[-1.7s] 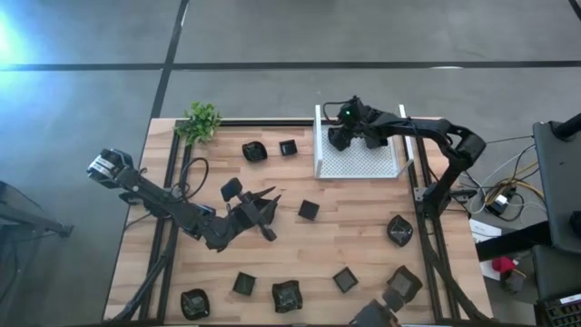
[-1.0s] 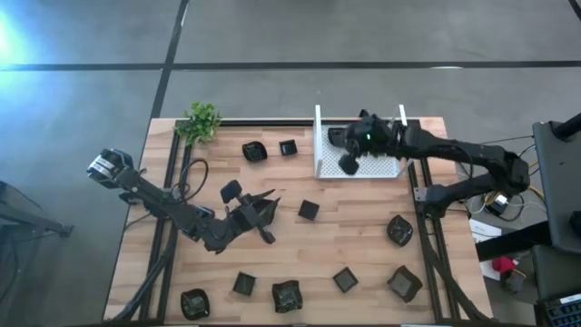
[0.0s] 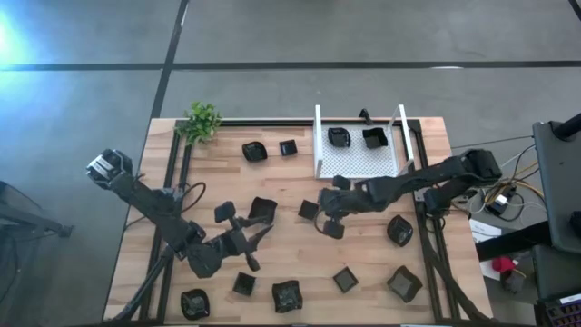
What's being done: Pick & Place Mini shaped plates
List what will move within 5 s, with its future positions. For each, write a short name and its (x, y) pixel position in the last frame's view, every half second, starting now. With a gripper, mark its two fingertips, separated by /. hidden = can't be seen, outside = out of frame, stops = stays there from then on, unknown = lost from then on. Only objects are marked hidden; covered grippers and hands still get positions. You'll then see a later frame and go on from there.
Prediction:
small black square dish: (309, 210) (309, 210) (309, 210) (309, 210) (309, 210) (309, 210) (308, 210) (308, 210) (321, 198) (343, 174) (353, 162)
robot's right gripper: (321, 210)/(321, 210) (319, 205)/(320, 203) (316, 203)/(320, 198) (315, 204)/(318, 200) (313, 206)/(315, 202) (313, 206)/(315, 203) (314, 206)/(314, 206) (314, 206)/(314, 206) (322, 199)/(322, 199) (351, 168)/(351, 168) (361, 161)/(361, 161)

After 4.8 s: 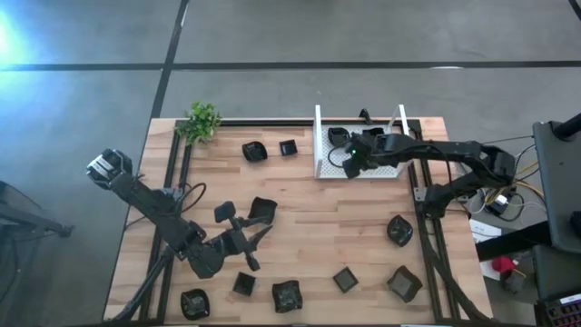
robot's right gripper: (362, 161)/(362, 161) (361, 161)/(361, 161) (357, 160)/(357, 160) (359, 162)/(359, 162) (360, 162)/(360, 162) (360, 161)/(362, 161) (355, 155)/(357, 154) (352, 162)/(352, 162) (364, 201)/(364, 201) (385, 218)/(385, 218) (395, 224)/(395, 224)

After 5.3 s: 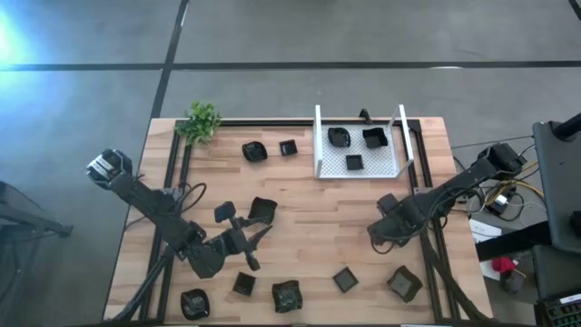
glossy black leaf-shaped dish: (399, 231) (399, 231) (399, 231) (399, 231) (396, 228) (382, 215) (367, 189) (348, 158) (340, 137) stops
robot's right gripper: (390, 227)/(392, 226) (386, 234)/(391, 232) (387, 234)/(391, 232) (390, 232)/(391, 231) (388, 231)/(388, 231) (381, 222)/(381, 222) (367, 192)/(367, 192) (356, 162)/(356, 162) (343, 143)/(343, 143) (338, 143)/(338, 143) (337, 142)/(337, 142)

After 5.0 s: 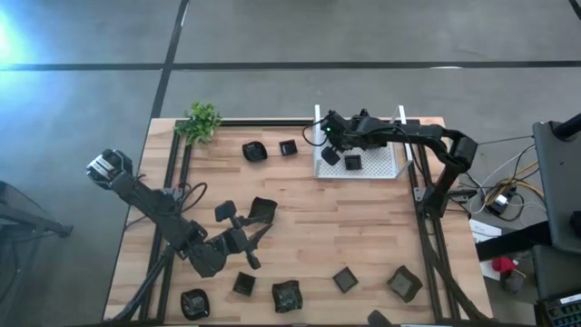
robot's left gripper: (268, 216)/(272, 223) (268, 216)/(272, 223) (268, 216)/(272, 223) (268, 216)/(272, 223) (268, 216)/(272, 223) (268, 216)/(272, 223) (268, 213)/(272, 220) (265, 208)/(269, 214) (245, 198)/(250, 202) (246, 202)/(251, 206) (249, 208)/(254, 211)
robot's right gripper: (337, 142)/(337, 142) (336, 140)/(336, 140) (335, 142)/(335, 142) (334, 143)/(336, 141) (336, 142)/(338, 139) (338, 140)/(338, 140) (341, 177)/(341, 177) (337, 211)/(337, 211) (338, 216)/(338, 216) stops

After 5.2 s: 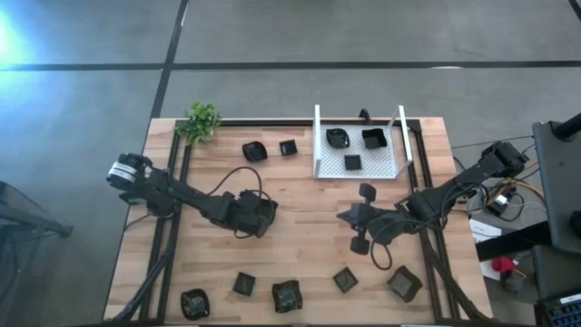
black wavy square bowl: (263, 211) (266, 208) (282, 204) (298, 199) (305, 201) (315, 202) (319, 200) (319, 201) (320, 201) (322, 199) (325, 196)
robot's left gripper: (251, 209)/(256, 212) (255, 205)/(255, 205) (275, 193)/(275, 193) (288, 194)/(288, 194) (294, 195)/(294, 195) (302, 196)/(302, 196) (307, 196)/(307, 196) (308, 198)/(308, 198) (309, 199)/(309, 199) (309, 200)/(311, 202) (307, 202)/(311, 208)
robot's right gripper: (338, 216)/(338, 216) (338, 216)/(338, 216) (334, 216)/(334, 216) (332, 215)/(332, 215) (327, 206)/(329, 199) (327, 203)/(328, 196) (328, 203)/(329, 197) (328, 200)/(329, 196) (329, 197)/(329, 197) stops

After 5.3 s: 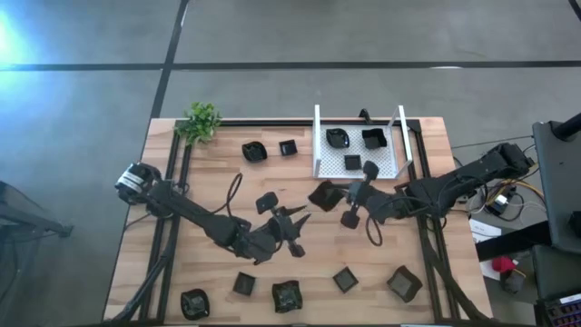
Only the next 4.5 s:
black wavy square bowl: (326, 195) (350, 161) (368, 145) (377, 140) stops
robot's right gripper: (335, 185)/(335, 185) (360, 154)/(360, 154) (376, 139)/(376, 139) (382, 133)/(382, 133) (379, 130)/(379, 130) (379, 130)/(379, 130) (379, 132)/(379, 132) (378, 132)/(380, 131) (380, 128)/(381, 128) (362, 147)/(362, 146)

